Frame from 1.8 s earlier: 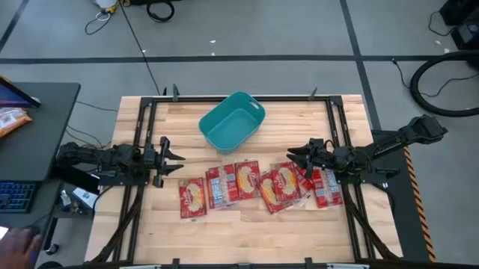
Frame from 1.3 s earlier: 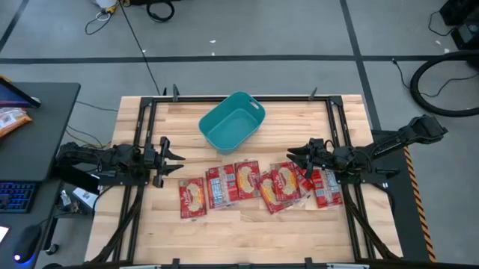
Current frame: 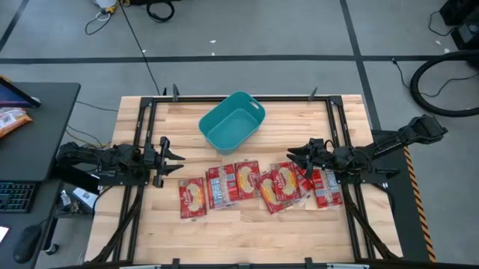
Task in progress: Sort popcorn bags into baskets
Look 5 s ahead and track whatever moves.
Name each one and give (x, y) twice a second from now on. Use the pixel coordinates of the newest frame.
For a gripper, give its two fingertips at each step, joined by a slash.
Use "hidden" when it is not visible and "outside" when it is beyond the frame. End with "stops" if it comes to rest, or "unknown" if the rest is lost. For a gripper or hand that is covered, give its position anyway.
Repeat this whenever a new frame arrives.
robot's left gripper: (185, 160)/(184, 166) (185, 160)/(184, 166) (177, 149)/(176, 155) (195, 165)/(194, 171) (207, 190)/(205, 196) (214, 183)/(209, 192) (216, 184)/(210, 189) (214, 187)/(213, 188) (214, 185)/(214, 185) (216, 183)/(216, 183) (217, 177)/(217, 177)

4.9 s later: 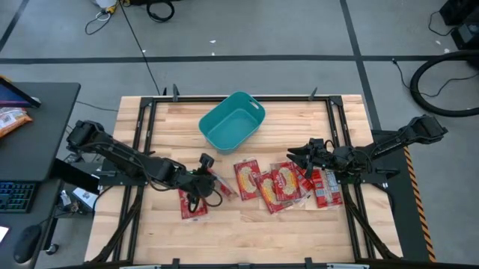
red popcorn bag with white label: (222, 184) (222, 185) (222, 185) (223, 184) (224, 183) (235, 167) (240, 132) (236, 124) (234, 133) stops
red popcorn bag: (216, 188) (210, 196) (210, 195) (210, 193) stops
robot's left gripper: (217, 177)/(217, 178) (214, 185)/(214, 185) (213, 186)/(209, 194) (215, 184)/(211, 190) (213, 184)/(213, 184) (225, 176)/(225, 177) (234, 128)/(234, 129) (230, 117)/(231, 118) (241, 140)/(241, 145) (240, 162)/(239, 168) (234, 177)/(232, 183)

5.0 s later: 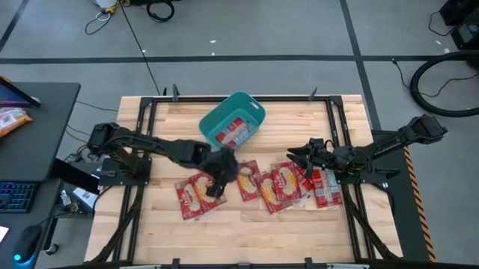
red popcorn bag: (274, 193) (274, 193) (274, 193) (274, 193) (274, 193) (275, 193) (276, 193) (276, 191) (276, 187) (275, 187) (264, 182)
robot's left gripper: (234, 177)/(232, 183) (212, 195)/(209, 200) (193, 192)/(191, 198) (224, 195)/(221, 200) (249, 193)/(246, 197) (261, 193)/(258, 196) (266, 199)/(262, 202) (268, 195)/(264, 198) (268, 188)/(265, 191) (266, 188)/(266, 188) (260, 177)/(260, 177)

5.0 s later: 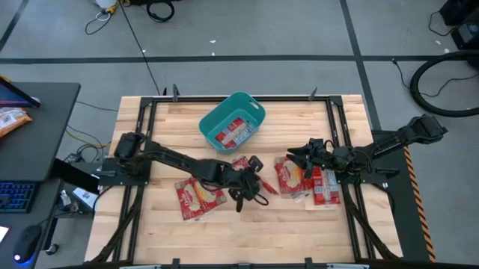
red popcorn bag: (264, 182) (254, 148) (233, 111) (229, 109) (236, 125) stops
robot's left gripper: (260, 177)/(260, 177) (249, 139)/(249, 139) (224, 111)/(224, 111) (223, 111)/(224, 112) (242, 138)/(243, 143) (239, 181)/(235, 187) (231, 183)/(225, 193) (224, 184)/(219, 193) (217, 185)/(210, 193) (229, 184)/(224, 192) (242, 178)/(236, 185)

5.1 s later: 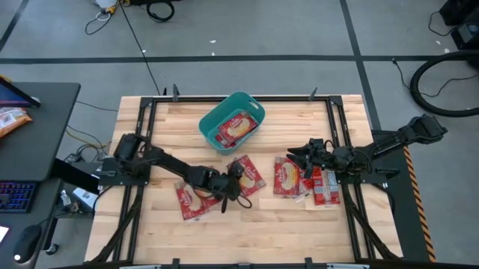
red popcorn bag: (208, 188) (209, 188) (209, 188) (209, 188) (209, 188) (209, 188) (209, 188) (209, 188) (217, 187) (228, 187) (238, 187)
red popcorn bag: (246, 176) (245, 175) (246, 173) (249, 157) (243, 127) (235, 122) stops
robot's left gripper: (241, 176)/(236, 183) (236, 182)/(236, 183) (241, 179)/(241, 179) (241, 158)/(241, 158) (234, 120)/(234, 120) (231, 114)/(233, 119) (215, 184)/(212, 191) (199, 178)/(195, 184) (200, 180)/(195, 186) (199, 182)/(199, 182) (225, 178)/(225, 178)

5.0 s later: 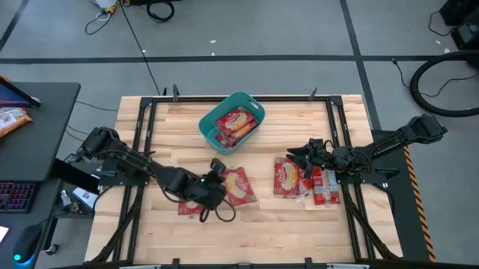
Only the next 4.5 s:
red popcorn bag: (238, 187) (251, 130) (239, 120) (235, 121) stops
robot's left gripper: (225, 178)/(225, 178) (233, 131)/(233, 132) (224, 120)/(225, 121) (233, 142)/(233, 150) (226, 190)/(222, 197) (187, 196)/(184, 203) (175, 177)/(170, 182) (178, 183)/(174, 187) (179, 183)/(175, 187) (181, 186)/(181, 186)

